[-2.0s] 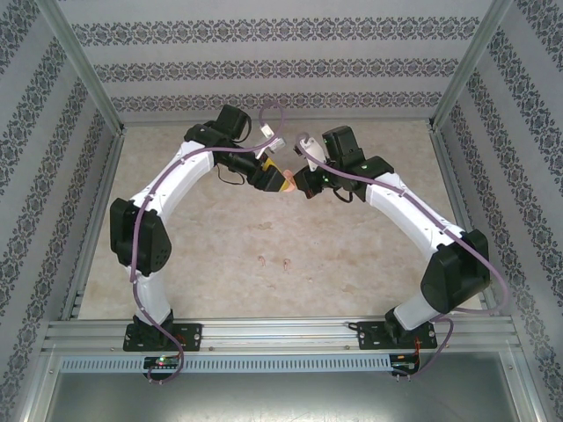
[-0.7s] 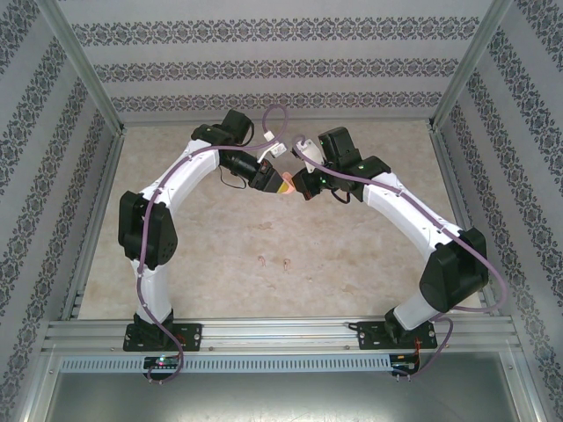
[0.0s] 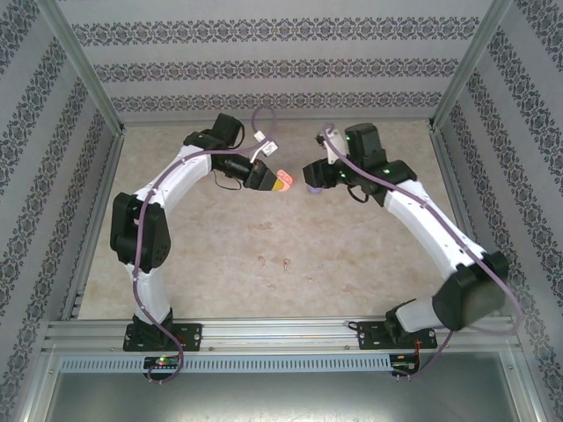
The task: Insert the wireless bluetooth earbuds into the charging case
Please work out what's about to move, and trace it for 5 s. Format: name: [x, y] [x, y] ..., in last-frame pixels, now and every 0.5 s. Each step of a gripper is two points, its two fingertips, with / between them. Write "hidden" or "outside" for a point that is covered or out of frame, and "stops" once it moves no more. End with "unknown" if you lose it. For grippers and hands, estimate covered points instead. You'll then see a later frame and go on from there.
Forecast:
round pink charging case: [283, 180] [260, 153] [230, 134] [207, 126] [201, 123] [201, 123] [202, 124] [204, 125] [209, 127] [232, 148] [258, 158]
robot's left gripper: [280, 184]/[281, 186] [259, 157]/[262, 160] [231, 138]/[236, 140] [209, 130]/[214, 131] [204, 128]/[209, 129] [204, 128]/[210, 129] [205, 129]/[210, 129] [206, 129]/[211, 130] [211, 131]/[217, 132] [232, 151]/[236, 154] [259, 166]/[264, 170]
robot's right gripper: [304, 173]/[315, 168] [291, 211]/[305, 208] [267, 252]/[281, 247] [255, 256]/[266, 250] [255, 259]/[264, 253] [258, 260]/[266, 255] [258, 260]/[264, 256] [259, 258]/[262, 256] [263, 220]/[266, 218] [293, 154]/[297, 153] [297, 134]/[301, 133]

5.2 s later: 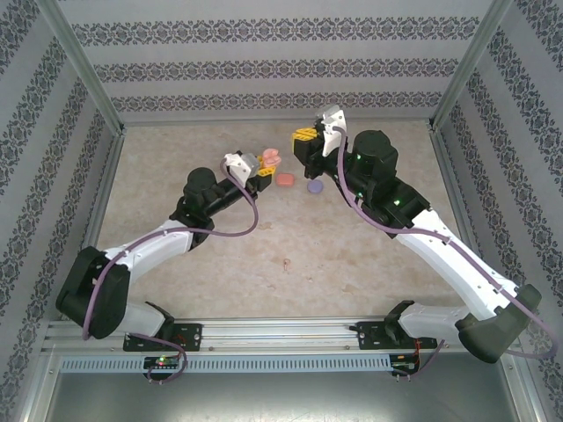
round pink charging case: [270, 159] [281, 139] [282, 141] [284, 142] [284, 143] [285, 144] [286, 145] [288, 147] [288, 145] [287, 140] [285, 136]
robot's left gripper: [270, 162]/[274, 167] [281, 142]/[285, 148] [284, 145]/[288, 150] [285, 146]/[289, 151] [287, 148]/[291, 153] [287, 147]/[291, 153] [288, 148]/[291, 153] [290, 151]/[293, 156] [289, 148]/[293, 153] [288, 144]/[291, 149] [285, 141]/[290, 146]
robot's right gripper: [294, 136]/[297, 134] [294, 134]/[296, 132] [289, 135]/[292, 133] [288, 137]/[290, 135] [288, 136]/[291, 135] [288, 137]/[290, 135] [289, 140]/[291, 138] [291, 144]/[293, 143] [289, 146]/[290, 145] [287, 150]/[295, 144] [282, 157]/[302, 143]

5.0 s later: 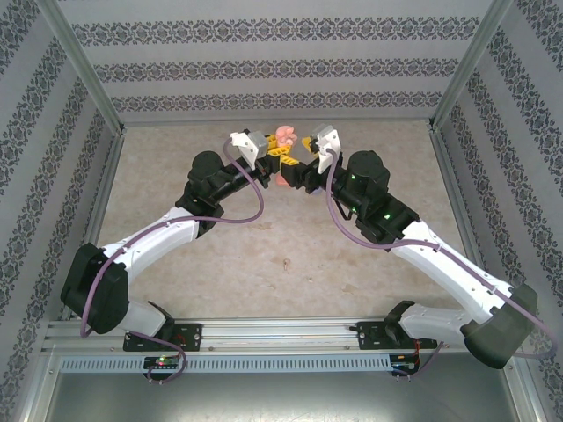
round pink charging case: [285, 136] [284, 132] [286, 139] [290, 151] [292, 153] [292, 155] [287, 156] [282, 156] [254, 157] [225, 154] [219, 153]
pink earbud: [289, 142] [289, 138] [290, 144] [294, 156] [295, 158] [295, 159] [289, 159] [284, 159] [255, 161] [226, 158] [220, 158]
robot's left gripper: [285, 141]/[290, 146] [285, 136]/[289, 141] [286, 146]/[290, 151] [290, 155]/[293, 160] [291, 157]/[295, 162] [293, 159]/[296, 164] [293, 159]/[296, 164] [282, 159]/[286, 164] [254, 162]/[259, 165] [226, 159]/[232, 161] [221, 158]/[226, 160]
robot's right gripper: [281, 157]/[302, 143] [284, 170]/[303, 156] [315, 156]/[315, 156] [310, 160]/[310, 160] [307, 156]/[307, 156] [300, 157]/[300, 157] [296, 160]/[297, 160] [310, 182]/[317, 180] [293, 239]/[311, 241] [279, 249]/[294, 252] [282, 258]/[295, 260]

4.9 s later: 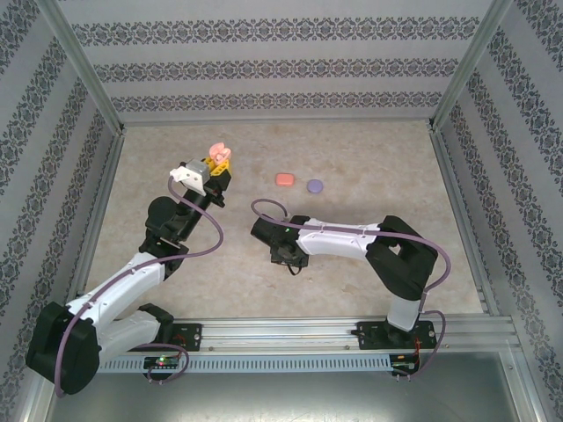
round pink charging case: [219, 153] [217, 155] [216, 155] [217, 155] [221, 155] [236, 154] [260, 160] [280, 160] [285, 159] stops
pink earbud: [220, 157] [218, 159] [217, 159] [218, 159] [222, 159] [235, 158] [258, 163] [277, 163] [282, 162] stops
robot's left gripper: [221, 158]/[227, 160] [219, 159]/[225, 161] [218, 158]/[224, 161] [218, 158]/[224, 161] [221, 159]/[227, 162] [234, 157]/[239, 160] [259, 166]/[262, 171] [280, 163]/[283, 168] [286, 162]/[289, 167] stops
robot's right gripper: [282, 257]/[296, 259] [283, 259]/[294, 261] [284, 260]/[293, 261] [286, 260]/[291, 261] [283, 244]/[288, 245] [298, 201]/[303, 203] [309, 154]/[314, 155] [297, 136]/[302, 136] [292, 146]/[296, 147] stops

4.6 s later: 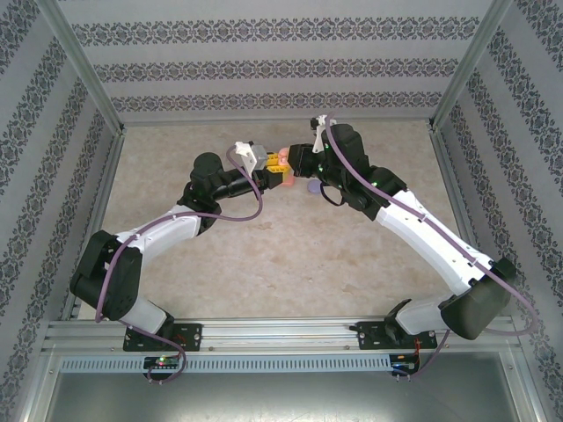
robot's right gripper: [291, 151]/[295, 151] [296, 147]/[299, 147] [296, 149]/[299, 149] [296, 148]/[298, 148] [294, 149]/[297, 149] [294, 151]/[296, 151] [291, 152]/[299, 152] [286, 150]/[302, 151] [302, 140]/[323, 144] [319, 148]/[319, 148] [306, 156]/[306, 156]

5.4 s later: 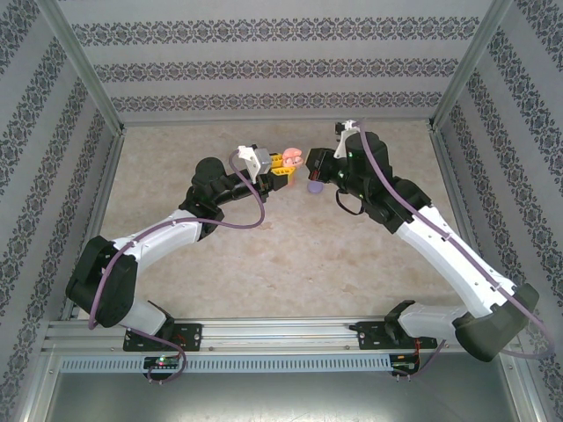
round pink charging case: [292, 158] [292, 163] [298, 174] [302, 179] [301, 178] [300, 179] [300, 180] hidden hidden [263, 183] [263, 183]
pink earbud: [289, 162] [289, 165] [295, 176] [298, 181] [297, 180] hidden hidden hidden hidden hidden hidden
pink earbud: [297, 160] [298, 164] [304, 176] [306, 181] [306, 180] hidden hidden hidden hidden hidden hidden
robot's left gripper: [292, 162]/[294, 168] [292, 166]/[294, 172] [297, 177]/[299, 182] [301, 183]/[303, 188] [300, 182]/[302, 187] [300, 181]/[302, 186] [298, 185]/[300, 189] [280, 198]/[284, 198] [263, 185]/[266, 184] [260, 183]/[266, 181] [248, 184]/[260, 179]
robot's right gripper: [309, 155]/[310, 155] [323, 140]/[324, 140] [300, 129]/[301, 129] [291, 136]/[292, 137] [294, 154]/[294, 154] [306, 168]/[306, 168] [333, 182]/[340, 184] [336, 197]/[350, 202] [335, 200]/[351, 205] [336, 199]/[352, 205] [333, 195]/[357, 203]

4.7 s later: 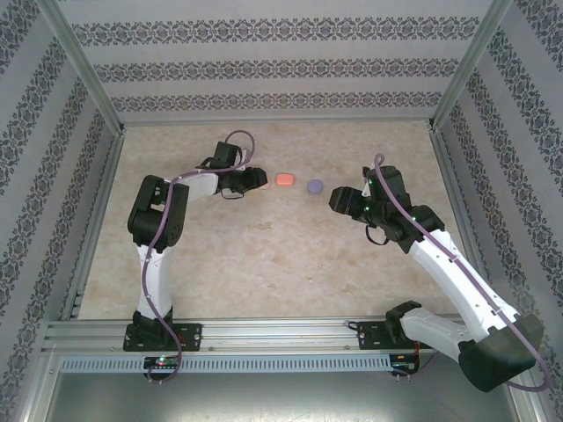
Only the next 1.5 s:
robot's left gripper: [256, 184]/[266, 181] [232, 173]/[249, 167] [203, 152]/[230, 151] [175, 177]/[208, 182]
robot's right gripper: [335, 198]/[354, 205] [335, 193]/[364, 202] [364, 185]/[396, 197] [398, 185]/[430, 198]

